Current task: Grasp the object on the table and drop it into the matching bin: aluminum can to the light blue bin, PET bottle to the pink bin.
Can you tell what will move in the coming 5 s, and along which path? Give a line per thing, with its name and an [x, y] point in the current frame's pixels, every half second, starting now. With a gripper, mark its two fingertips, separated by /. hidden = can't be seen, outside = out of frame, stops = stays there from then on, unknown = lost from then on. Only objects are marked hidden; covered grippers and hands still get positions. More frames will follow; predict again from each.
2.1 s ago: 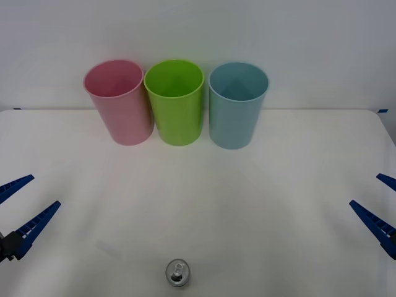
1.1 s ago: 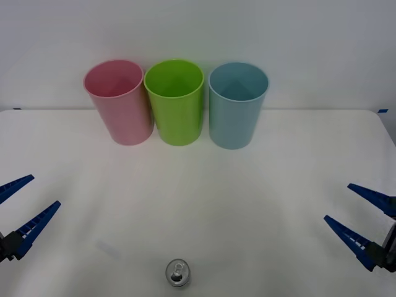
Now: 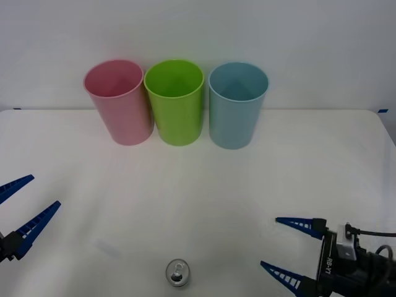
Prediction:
black aluminum can: [178, 273] [178, 273] [178, 273] [178, 273] [178, 273] [178, 273] [178, 273] [178, 273] [177, 273] [174, 270] [181, 259]
robot's right gripper: [262, 261]/[275, 221] [233, 279]/[243, 233] [215, 290]/[224, 241] [199, 295]/[208, 245] outside/[194, 250] outside/[181, 249] outside/[174, 250] outside/[171, 250] [162, 281]/[166, 263] [163, 273]/[164, 270] [170, 261]/[171, 258]

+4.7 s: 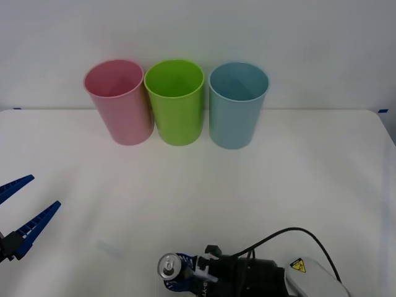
black aluminum can: [174, 269] [185, 255] [198, 224] [213, 191] [232, 153] [251, 116] [259, 90] [262, 68] [252, 56] [243, 53] [239, 66]
robot's right gripper: [164, 271]/[164, 268] [174, 255]/[175, 252] [186, 227]/[187, 224] [200, 189]/[201, 187] [222, 147]/[225, 145] [241, 108]/[243, 106] [251, 80]/[253, 79] [251, 61]/[254, 60] [243, 49]/[246, 49] [234, 47]/[237, 47] [233, 48]/[236, 47]

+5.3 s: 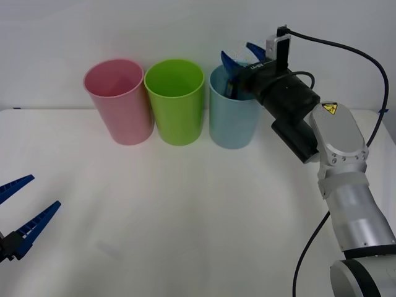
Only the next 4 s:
robot's right gripper: [224, 51]/[246, 44] [220, 52]/[253, 41] [229, 62]/[263, 48] [239, 82]/[273, 64] [248, 111]/[279, 89] [261, 148]/[289, 121] [278, 183]/[305, 150] [292, 210]/[318, 176] [310, 227]/[337, 193]

